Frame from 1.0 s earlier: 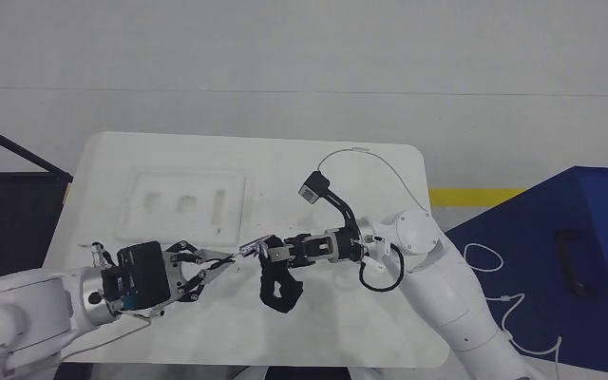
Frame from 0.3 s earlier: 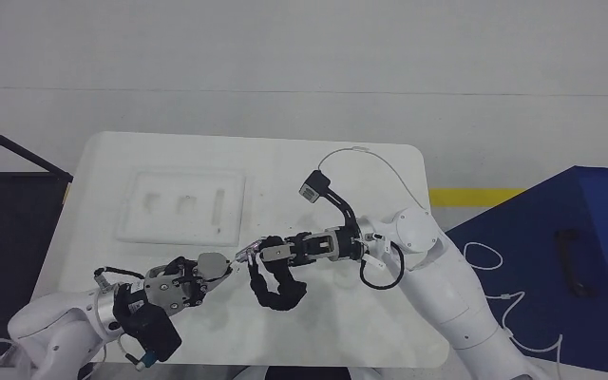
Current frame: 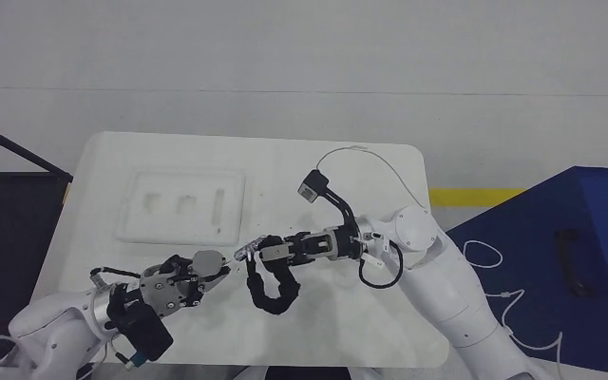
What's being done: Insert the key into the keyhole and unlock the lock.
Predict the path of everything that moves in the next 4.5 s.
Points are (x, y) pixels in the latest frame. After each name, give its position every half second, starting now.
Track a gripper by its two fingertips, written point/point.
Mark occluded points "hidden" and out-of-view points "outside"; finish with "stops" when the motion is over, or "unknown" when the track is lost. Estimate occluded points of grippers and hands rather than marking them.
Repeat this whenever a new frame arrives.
black fabric-covered chain lock: (270, 277) (275, 247) (291, 238) (291, 243) (291, 247) (293, 247) stops
small metal key: (229, 262) (247, 229) (282, 209) (283, 204) (286, 201) (294, 206) (303, 211) (304, 204) stops
robot's left gripper: (225, 256)/(231, 269) (164, 216)/(192, 296) (190, 216)/(212, 294) stops
robot's right gripper: (260, 256)/(260, 256) (272, 230)/(272, 229) (293, 216)/(294, 215) (291, 216)/(292, 215) (284, 224)/(285, 223) (293, 230)/(294, 229) (305, 226)/(306, 226) (300, 229)/(338, 209) (328, 223)/(410, 207) (328, 222)/(410, 206)

